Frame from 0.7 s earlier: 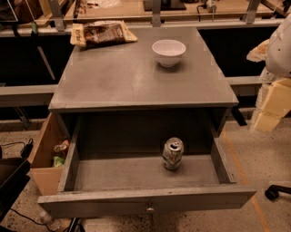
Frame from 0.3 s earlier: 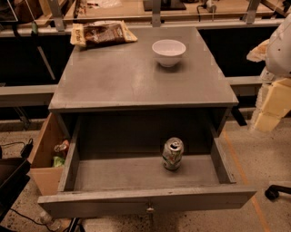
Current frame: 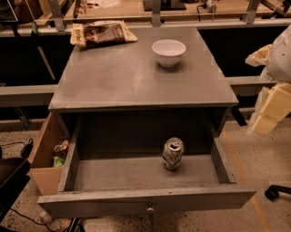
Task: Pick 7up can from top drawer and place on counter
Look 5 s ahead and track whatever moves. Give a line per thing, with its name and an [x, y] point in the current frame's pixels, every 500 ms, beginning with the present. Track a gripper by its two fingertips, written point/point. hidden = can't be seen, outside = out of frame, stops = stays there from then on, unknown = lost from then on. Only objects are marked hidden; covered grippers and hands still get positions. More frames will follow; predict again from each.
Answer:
robot gripper: [246, 62]/[251, 134] [232, 78]/[232, 148] [216, 92]/[213, 159] [202, 102]/[196, 168] [199, 106]/[194, 170] [189, 113]/[185, 171] [182, 121]/[179, 173] [177, 128]/[172, 172] [171, 135]/[168, 166] [168, 139]/[166, 159] [166, 139]/[165, 159]

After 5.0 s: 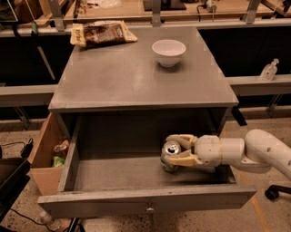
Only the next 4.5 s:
7up can: [170, 156] [175, 146] [173, 122] [161, 92] [133, 71] [112, 61] [105, 63] [99, 66] [95, 67] [94, 68]
robot gripper: [166, 139]/[165, 159] [169, 128]/[168, 149] [166, 100]/[165, 122] [153, 67]/[152, 86] [126, 46]/[122, 61] [104, 36]/[100, 49] [98, 40]/[94, 52] [92, 44]/[87, 55] [89, 45]/[84, 57] [88, 46]/[83, 58]

